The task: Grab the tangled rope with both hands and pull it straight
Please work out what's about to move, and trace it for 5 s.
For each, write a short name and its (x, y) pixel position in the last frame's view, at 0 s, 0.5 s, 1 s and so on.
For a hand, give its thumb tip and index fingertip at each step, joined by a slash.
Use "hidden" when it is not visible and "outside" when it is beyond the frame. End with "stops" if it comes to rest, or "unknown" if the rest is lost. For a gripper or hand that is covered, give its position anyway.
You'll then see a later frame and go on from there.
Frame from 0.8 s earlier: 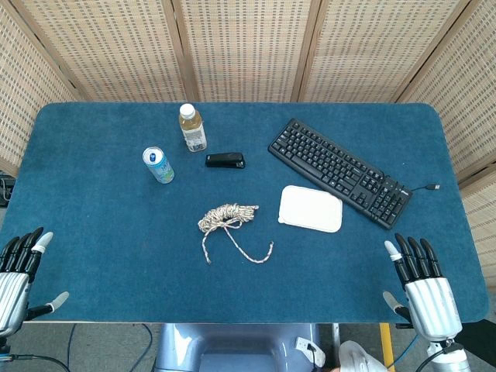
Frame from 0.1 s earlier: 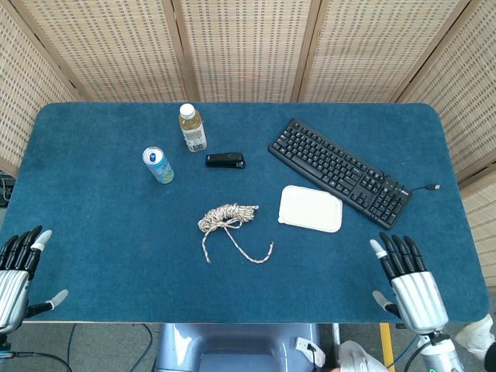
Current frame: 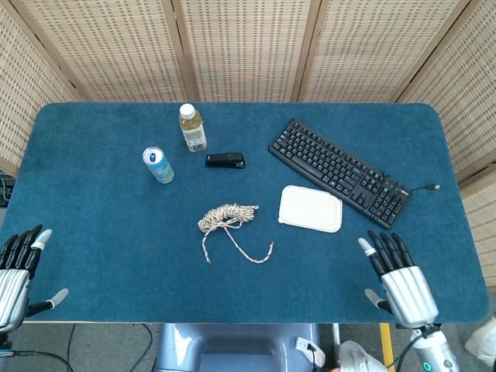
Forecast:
left robot hand: (67, 290)/(51, 230) (70, 285)/(55, 226) (72, 280)/(59, 222) (73, 279)/(60, 222) (74, 279)/(60, 222) (79, 274)/(70, 218) (117, 256)/(123, 217) (171, 243)/(187, 227) (204, 253)/(214, 244) (210, 260)/(217, 251) (211, 260)/(218, 253)
right robot hand: (367, 291)/(360, 239) (317, 279)/(304, 243) (273, 267)/(257, 246) (266, 265)/(252, 248) (260, 262)/(250, 251) (258, 260)/(250, 252) stops

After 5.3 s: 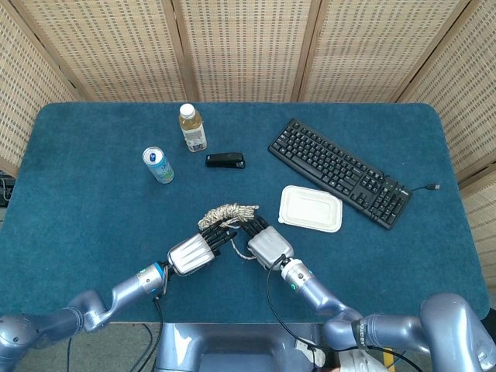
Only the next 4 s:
beige braided rope bundle: (229, 222) (229, 222) (229, 221) (221, 229) stops
left robot hand: (212, 260)/(218, 254) (212, 260)/(218, 254) (202, 249)/(208, 244) (157, 230)/(163, 222) (127, 225)/(134, 216) (107, 221)/(114, 211) (102, 222)/(111, 204) (98, 232)/(108, 186) (87, 254)/(73, 199)
right robot hand: (257, 258)/(250, 250) (257, 257)/(250, 250) (260, 253)/(253, 246) (272, 239)/(266, 231) (294, 227)/(288, 216) (318, 223)/(311, 208) (325, 225)/(316, 205) (337, 239)/(322, 193) (373, 265)/(371, 214)

